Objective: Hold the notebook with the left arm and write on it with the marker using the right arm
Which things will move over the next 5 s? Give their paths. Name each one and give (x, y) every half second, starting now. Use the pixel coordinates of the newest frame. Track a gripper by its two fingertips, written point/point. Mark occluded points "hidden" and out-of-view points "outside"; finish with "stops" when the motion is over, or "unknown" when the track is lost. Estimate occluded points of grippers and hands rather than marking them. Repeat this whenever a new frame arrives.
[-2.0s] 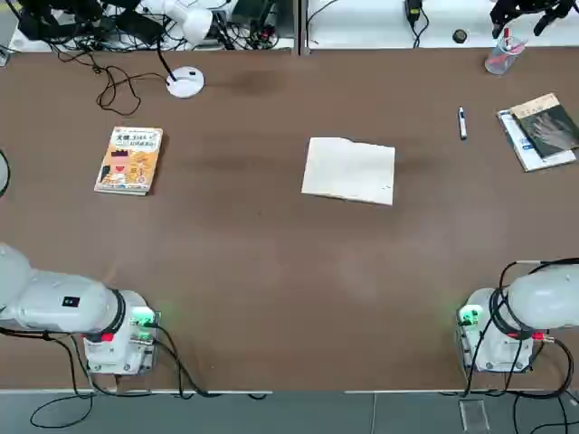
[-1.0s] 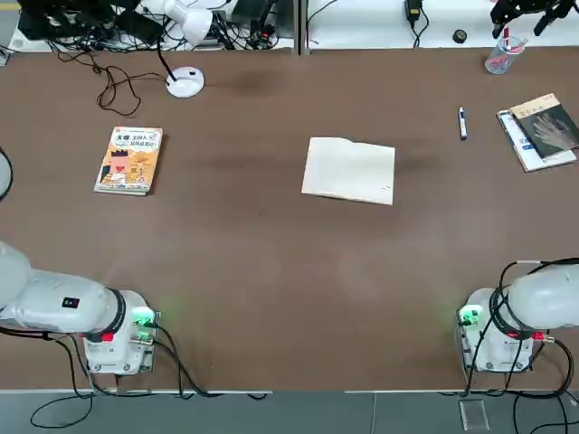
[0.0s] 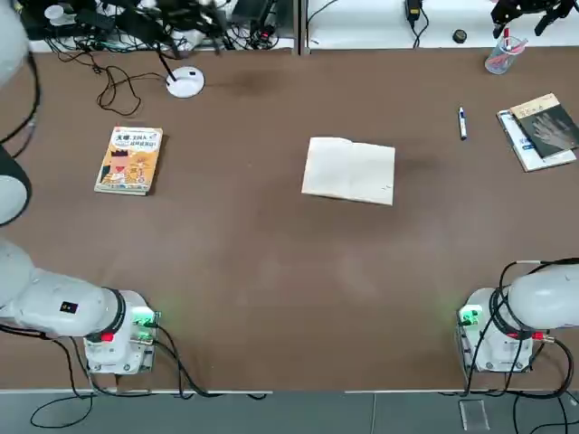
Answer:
left gripper: (177, 56)/(219, 52) (217, 75)/(260, 73) (249, 99)/(290, 97) (269, 116)/(307, 113) (277, 125)/(313, 122) (283, 133)/(318, 131) (289, 141)/(322, 139) (296, 149)/(327, 148) (299, 156)/(328, 155) (294, 161)/(323, 160) (292, 161)/(320, 160)

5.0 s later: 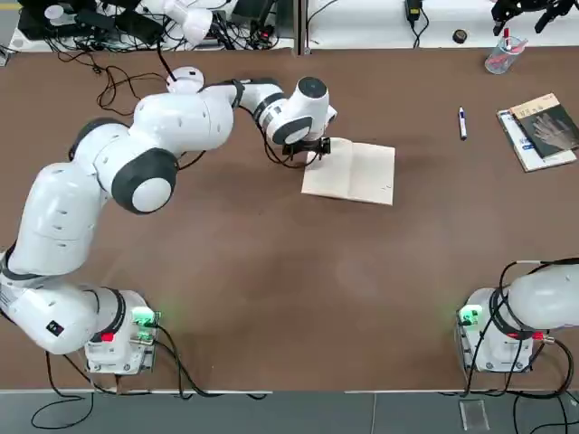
right gripper: (496, 34)/(537, 33) (496, 34)/(537, 33) (495, 34)/(537, 33) (494, 34)/(536, 33) (496, 40)/(535, 37) (498, 46)/(534, 41) (499, 52)/(534, 45) (482, 80)/(512, 75) (468, 105)/(496, 100) (462, 120)/(489, 115) (460, 128)/(485, 125)

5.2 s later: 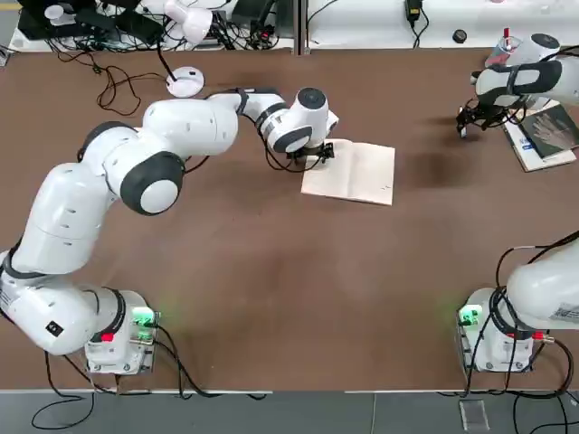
white marker with blue tip: (462, 123) (462, 123) (462, 123) (462, 123) (462, 123) (462, 123) (463, 123) (465, 123) (463, 122) (442, 123) (428, 125)
right gripper: (459, 131)/(483, 129) (457, 131)/(482, 130) (456, 131)/(480, 130) (455, 133)/(479, 133) (455, 135)/(477, 135) (457, 135)/(474, 135) (460, 135)/(471, 135) (462, 135)/(469, 135) (460, 134)/(467, 134) (437, 135)/(443, 136) (420, 134)/(426, 137)

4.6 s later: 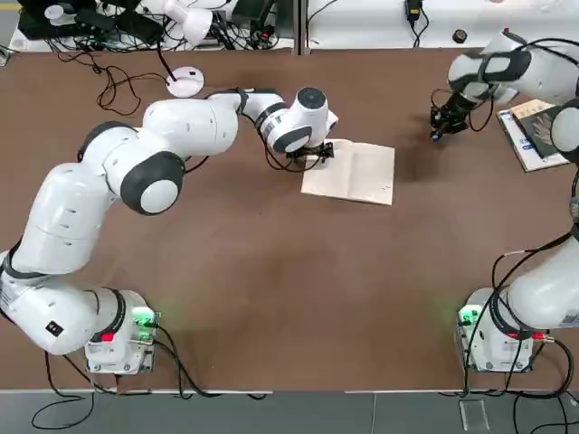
white marker with blue tip: (437, 124) (426, 125) (415, 126) (404, 128) (401, 147) (398, 159) (396, 167) (396, 175) (394, 179) (392, 181) (390, 182)
right gripper: (432, 135)/(438, 137) (418, 133)/(423, 137) (404, 132)/(408, 137) (390, 130)/(394, 137) (388, 148)/(391, 155) (384, 161)/(388, 168) (383, 169)/(386, 175) (383, 177)/(386, 183) (381, 181)/(385, 187) (379, 183)/(383, 189) (378, 184)/(381, 190)

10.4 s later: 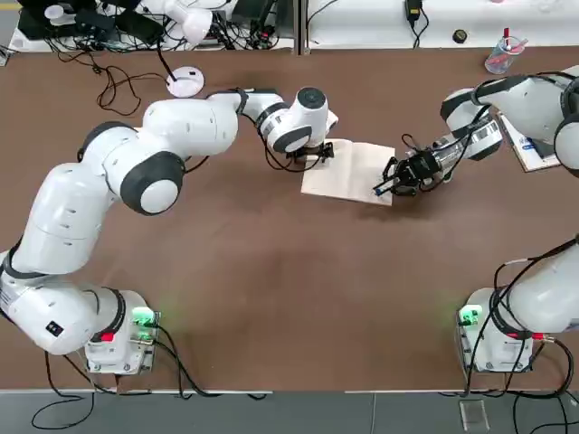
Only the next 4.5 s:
white marker with blue tip: (385, 186) (386, 185) (389, 182) (393, 179) (396, 178) (396, 178) (396, 179) (393, 180) (390, 180) (388, 180)
right gripper: (373, 188)/(376, 194) (374, 186)/(377, 192) (377, 184)/(380, 190) (380, 181)/(384, 187) (383, 179)/(387, 186) (384, 180)/(387, 186) (383, 180)/(387, 186) (380, 181)/(384, 187) (379, 182)/(382, 188) (376, 182)/(380, 188)

